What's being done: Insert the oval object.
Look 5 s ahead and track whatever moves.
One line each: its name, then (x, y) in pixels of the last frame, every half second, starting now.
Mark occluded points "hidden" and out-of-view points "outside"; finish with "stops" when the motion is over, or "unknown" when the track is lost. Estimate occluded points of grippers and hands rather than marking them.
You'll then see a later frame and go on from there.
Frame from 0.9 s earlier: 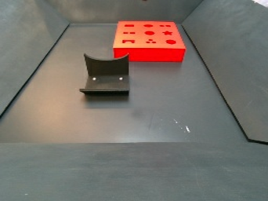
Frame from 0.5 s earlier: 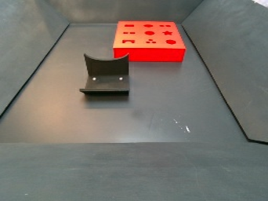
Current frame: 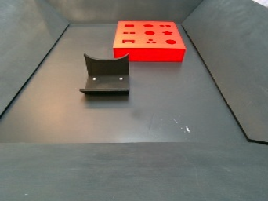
brown oval peg: hidden hidden hidden hidden hidden (144, 3) (147, 5) (145, 6) (145, 6) (147, 8) (149, 9)

